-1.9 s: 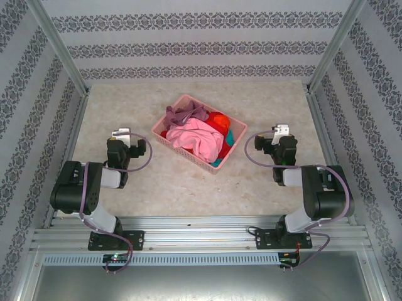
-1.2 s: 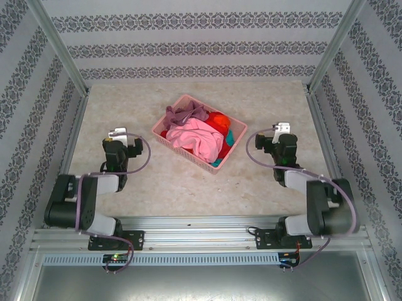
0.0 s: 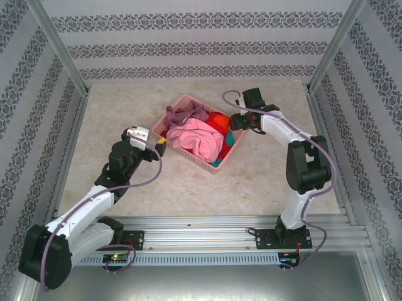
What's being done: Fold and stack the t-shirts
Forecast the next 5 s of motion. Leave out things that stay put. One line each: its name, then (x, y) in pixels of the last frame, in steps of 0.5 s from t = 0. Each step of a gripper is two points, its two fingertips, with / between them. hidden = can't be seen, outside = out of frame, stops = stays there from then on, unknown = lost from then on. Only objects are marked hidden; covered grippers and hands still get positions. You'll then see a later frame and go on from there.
pink plastic basket: (200, 133) (210, 126) (220, 118) (225, 114) (225, 114) (233, 110) (261, 107) (290, 106) (300, 104) stops
pink t-shirt: (197, 139) (205, 131) (212, 123) (217, 118) (217, 118) (224, 115) (252, 111) (279, 108) (288, 106) stops
mauve t-shirt: (186, 114) (198, 106) (210, 97) (217, 92) (217, 92) (223, 90) (254, 88) (286, 86) (297, 85) stops
red-orange t-shirt: (215, 128) (224, 124) (232, 119) (237, 117) (237, 117) (245, 113) (272, 110) (301, 110) (311, 108) stops
teal t-shirt: (223, 149) (228, 143) (233, 138) (236, 134) (236, 134) (243, 131) hidden hidden hidden hidden (298, 124)
robot's left gripper: (139, 129)/(162, 138) (138, 134)/(161, 142) (141, 136)/(163, 145) (145, 134)/(166, 144) (144, 138)/(165, 147) (144, 138)/(165, 148) (146, 138)/(167, 148) (149, 138)/(169, 148) (149, 138)/(170, 148) (153, 138)/(173, 148) (181, 144)/(196, 161)
robot's right gripper: (234, 124)/(246, 122) (238, 121)/(242, 120) (259, 118)/(271, 118) (207, 118)/(220, 113) (201, 132)/(208, 129) (213, 125)/(213, 125) (243, 117)/(243, 117) (272, 114)/(272, 114) (275, 108)/(275, 108) (266, 110)/(280, 108) (279, 101)/(297, 101)

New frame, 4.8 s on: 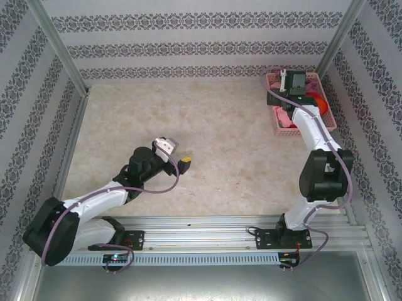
pink t-shirt: (288, 105) (288, 104) (287, 99) (271, 95) (234, 101) (199, 133) (199, 137) (198, 137) (197, 136) (197, 131) (201, 125)
red-orange t-shirt: (312, 108) (312, 108) (308, 110) (303, 112) stops
robot's left gripper: (172, 142)/(189, 157) (184, 143)/(198, 161) (184, 141)/(199, 159) (186, 139)/(201, 157) (179, 138)/(196, 154) (160, 142)/(180, 151) (143, 159)/(163, 152) (153, 158)/(162, 152) (160, 151)/(161, 151) (156, 136)/(156, 135) (132, 106)/(132, 106)
robot's right gripper: (274, 95)/(292, 95) (288, 107)/(288, 107) (299, 77)/(299, 77) (296, 59)/(297, 59) (243, 64)/(243, 64) (237, 85)/(256, 84) (258, 112)/(275, 117) (242, 122)/(259, 127) (209, 154)/(221, 154) (233, 128)/(233, 128) (269, 97)/(269, 97)

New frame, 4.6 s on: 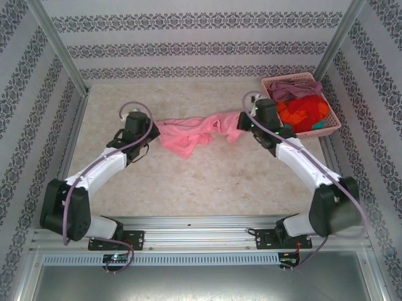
pink t-shirt: (197, 130) (202, 124) (192, 124) (187, 114) (187, 140) (191, 139) stops
robot's left gripper: (153, 127)/(153, 127) (130, 106)/(130, 106) (124, 103)/(125, 103) (110, 99)/(111, 99) (132, 108)/(133, 108) (146, 115)/(152, 113) (135, 128)/(152, 121) (143, 137)/(149, 133) (141, 137)/(148, 133) (143, 147)/(148, 144) (148, 147)/(148, 147)
robot's right gripper: (241, 117)/(241, 117) (273, 97)/(273, 97) (263, 94)/(263, 94) (260, 96)/(260, 96) (249, 111)/(249, 111) (247, 109)/(247, 110) (246, 112)/(258, 116) (243, 119)/(254, 124) stops

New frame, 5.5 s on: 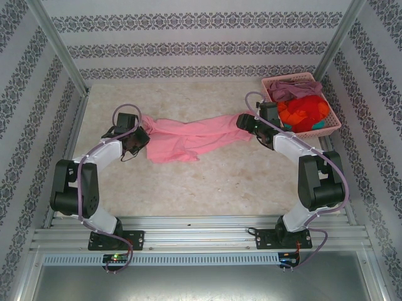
pink t-shirt: (192, 137) (190, 139) (189, 139) (189, 140) (188, 140) (188, 140) (188, 140) (188, 140) (188, 140) (188, 141) (184, 144)
robot's left gripper: (145, 141)/(145, 140) (139, 141)/(143, 137) (138, 160)/(145, 153) (143, 162)/(149, 156) (147, 155)/(152, 151) (150, 155)/(154, 150) (152, 154)/(156, 149) (142, 156)/(148, 152) (147, 159)/(149, 158) (148, 151)/(148, 150) (138, 154)/(138, 154)
robot's right gripper: (240, 120)/(252, 124) (238, 124)/(250, 128) (236, 126)/(248, 130) (234, 127)/(246, 131) stops

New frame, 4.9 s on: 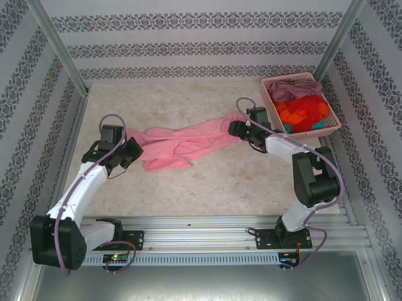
pink t-shirt: (185, 142) (178, 149) stops
robot's left gripper: (140, 151)/(140, 151) (134, 181)/(136, 180) (135, 178)/(140, 173) (138, 177)/(143, 171) (142, 174)/(142, 173) (139, 157)/(139, 157) (136, 154)/(136, 154) stops
robot's right gripper: (232, 128)/(244, 132) (231, 129)/(243, 133) (231, 129)/(242, 133) (231, 129)/(242, 133) (231, 129)/(242, 133) (225, 128)/(235, 132) (213, 134)/(224, 139) (224, 123)/(234, 129) (230, 122)/(237, 127) (230, 122)/(239, 128) (223, 126)/(230, 133)

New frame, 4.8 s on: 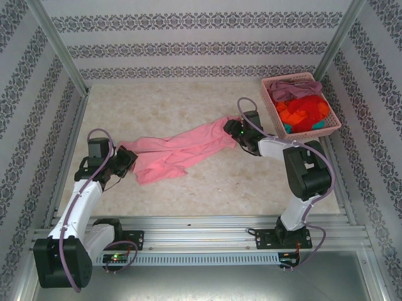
pink t-shirt: (178, 150) (178, 150) (178, 150) (178, 150) (178, 150) (186, 146) (196, 132) (186, 89) (176, 46) (182, 107) (182, 134)
robot's left gripper: (136, 157)/(136, 157) (136, 157)/(136, 157) (136, 157)/(136, 157) (136, 157)/(136, 157) (136, 158)/(136, 157) (128, 145)/(128, 145) (118, 120)/(118, 120) (122, 96)/(122, 96) (82, 11)/(82, 11) (110, 109)/(110, 108) (120, 155)/(120, 155)
robot's right gripper: (227, 126)/(235, 133) (233, 123)/(238, 132) (223, 128)/(228, 137) (228, 125)/(233, 134) (234, 127)/(235, 128) (248, 109)/(248, 109) (266, 104)/(266, 104) (254, 74)/(254, 74) (266, 17)/(266, 17) (246, 101)/(246, 101) (238, 140)/(240, 141)

